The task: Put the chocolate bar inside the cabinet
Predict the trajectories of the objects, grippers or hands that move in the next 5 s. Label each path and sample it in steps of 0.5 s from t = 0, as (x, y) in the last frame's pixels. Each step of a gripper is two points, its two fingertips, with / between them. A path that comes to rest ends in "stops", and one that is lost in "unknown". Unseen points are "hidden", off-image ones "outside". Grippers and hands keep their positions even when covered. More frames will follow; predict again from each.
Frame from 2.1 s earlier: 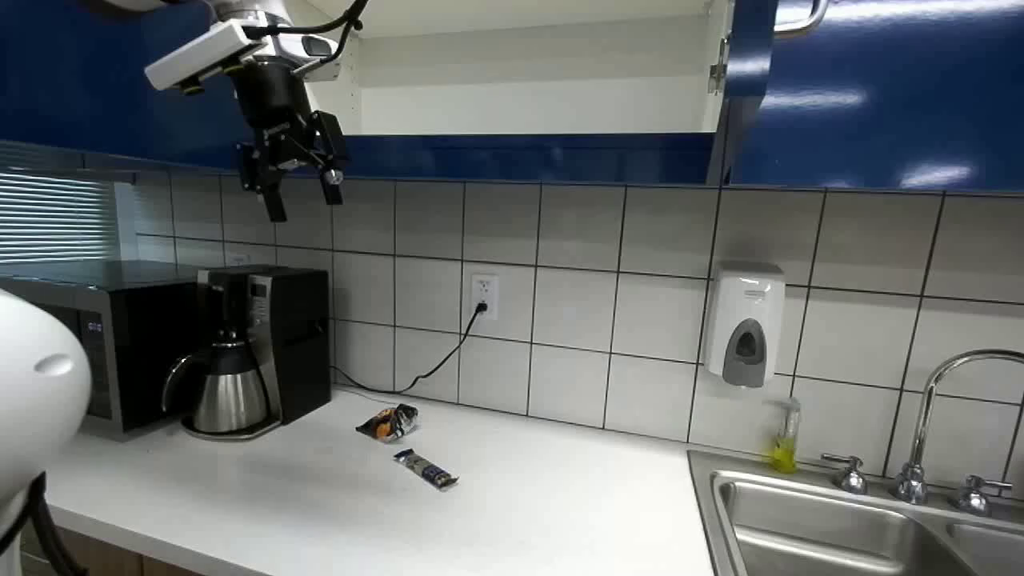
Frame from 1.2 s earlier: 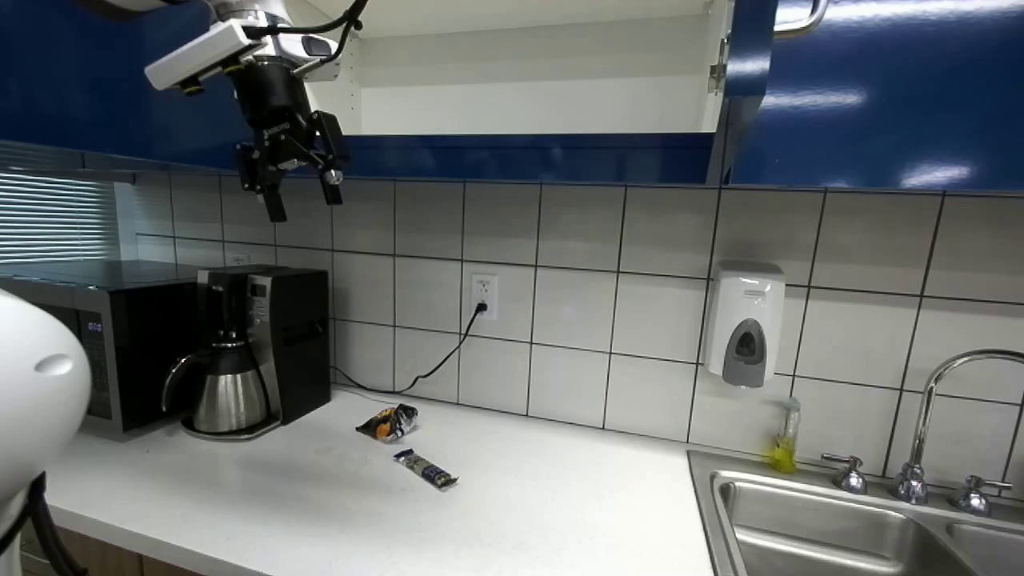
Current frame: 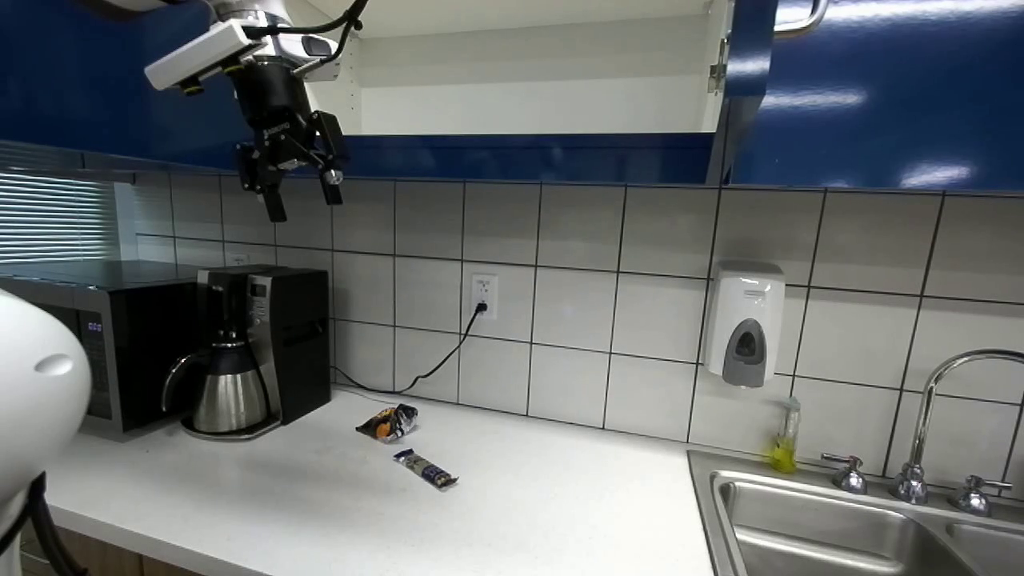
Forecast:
gripper: (337, 205)/(283, 221) (337, 205)/(283, 221) (337, 205)/(283, 221) (337, 205)/(283, 221) (337, 205)/(283, 221) (337, 205)/(283, 221) (337, 205)/(283, 221) (337, 205)/(283, 221) (350, 240)/(296, 253) (360, 287)/(307, 296) (368, 343)/(316, 348)

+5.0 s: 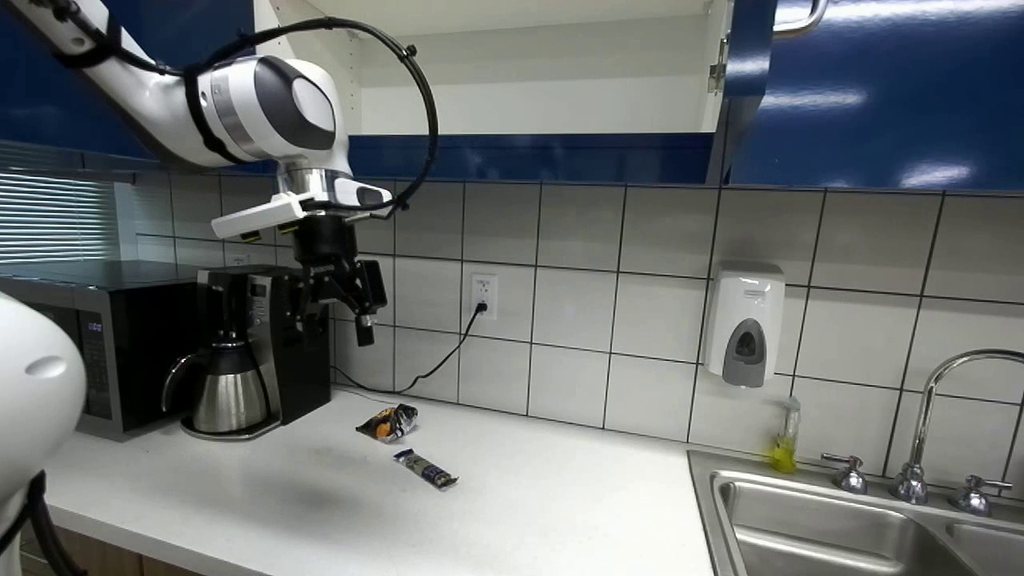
gripper: (368, 343)/(316, 348) (380, 389)/(332, 391) (393, 410)/(346, 412) (411, 414)/(367, 416) (424, 416)/(383, 418) (431, 420)/(392, 422) (435, 426)/(397, 429) (435, 429)/(395, 433) (433, 433)/(389, 437) (442, 439)/(396, 444) (442, 440)/(398, 447)

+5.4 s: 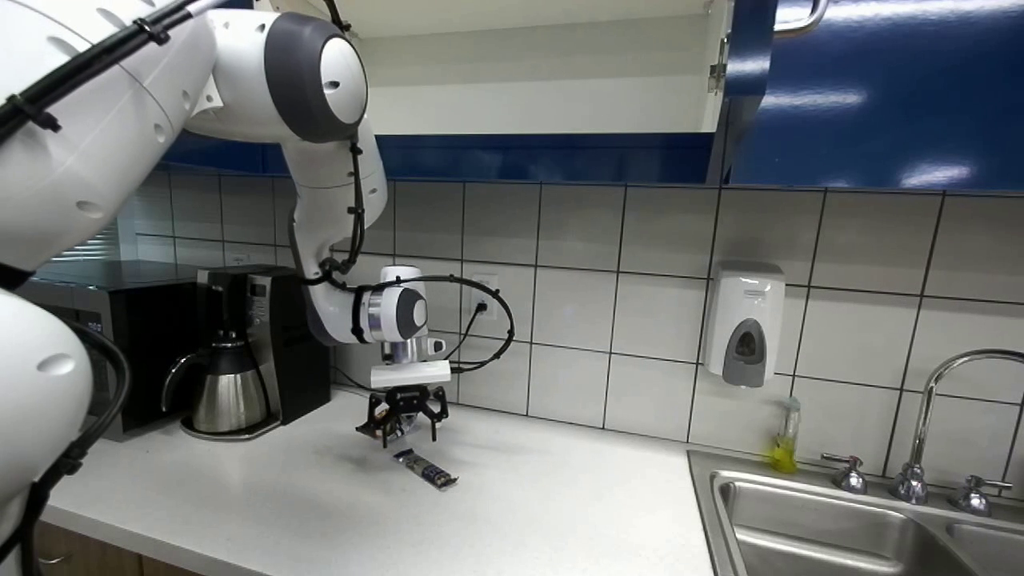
gripper: (432, 439)/(388, 447) (435, 443)/(392, 453) (440, 446)/(397, 456) (441, 454)/(399, 464) (441, 461)/(399, 472) (442, 463)/(400, 475) (442, 465)/(402, 477) (433, 470)/(416, 475) (432, 469)/(418, 474) (429, 463)/(414, 468) (432, 452)/(417, 455)

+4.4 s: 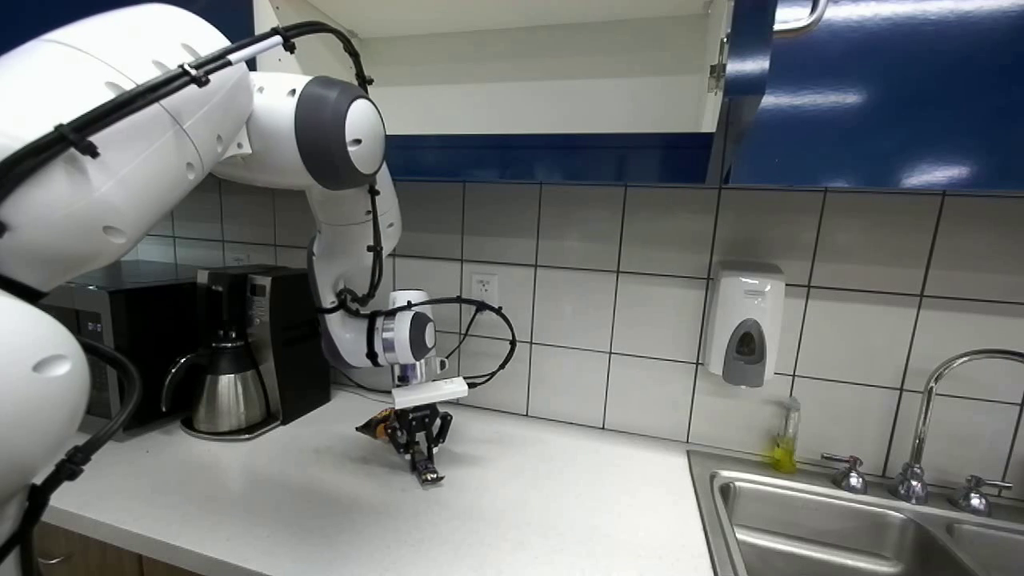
dark blue wrapped chocolate bar: (422, 464) (422, 454) (419, 445) (418, 438) (412, 438) (403, 442) (388, 448) (371, 445) (362, 419) (355, 388) (351, 335)
gripper: (430, 465)/(415, 470) (432, 454)/(416, 457) (429, 444)/(414, 445) (430, 435)/(415, 437) (427, 434)/(410, 435) (416, 439)/(399, 439) (402, 447)/(383, 448) (383, 448)/(363, 449) (376, 425)/(355, 426) (372, 389)/(350, 390) (368, 338)/(346, 340)

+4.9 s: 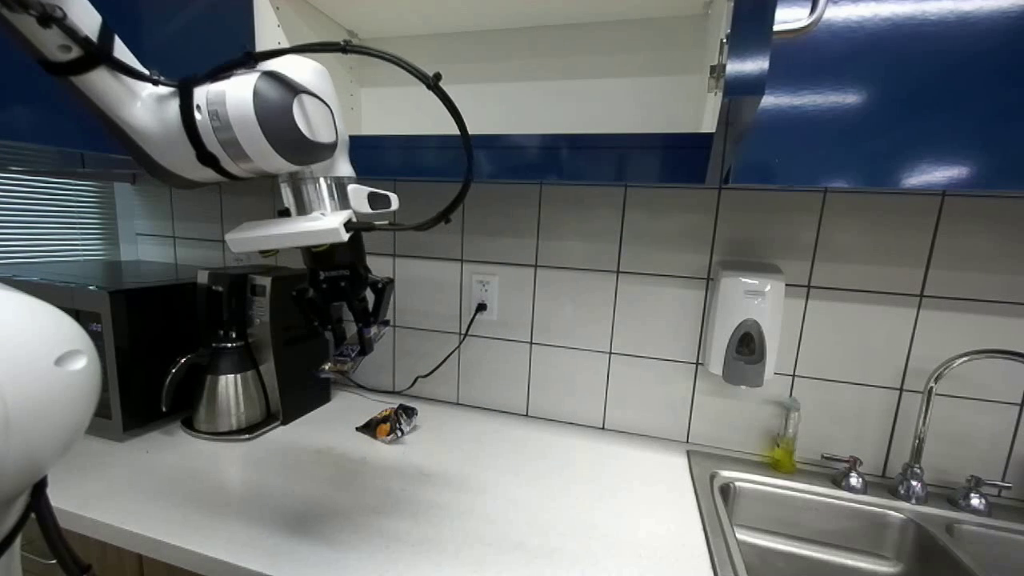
dark blue wrapped chocolate bar: (352, 350) (348, 292) (338, 225) (331, 167) (328, 116) (337, 100) (349, 97) (363, 96) (378, 96) (386, 103) (394, 109)
gripper: (369, 352)/(347, 354) (366, 292)/(343, 296) (358, 227)/(335, 232) (350, 168)/(326, 174) (348, 116)/(325, 123) (352, 89)/(330, 96) (362, 98)/(343, 104) (379, 95)/(361, 101) (392, 98)/(375, 104) (400, 105)/(385, 110) (407, 112)/(392, 117)

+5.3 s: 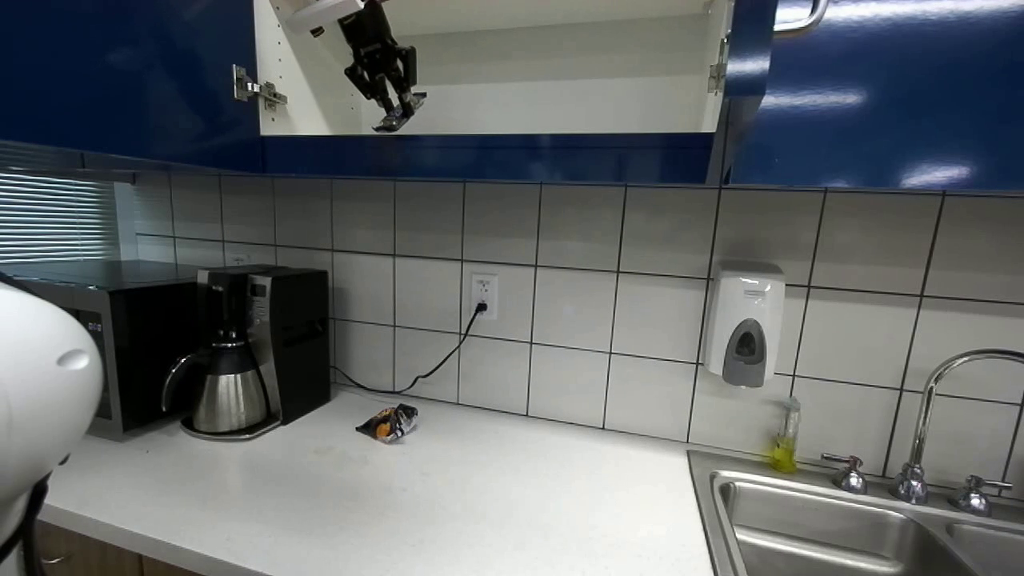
gripper: (411, 116)/(396, 120) (413, 121)/(399, 125) (418, 130)/(405, 133) (430, 130)/(399, 137) (431, 124)/(396, 133) (429, 113)/(393, 123) (424, 102)/(387, 111) (416, 90)/(377, 100) (397, 73)/(354, 86) (375, 94)/(327, 109) (362, 139)/(309, 155)

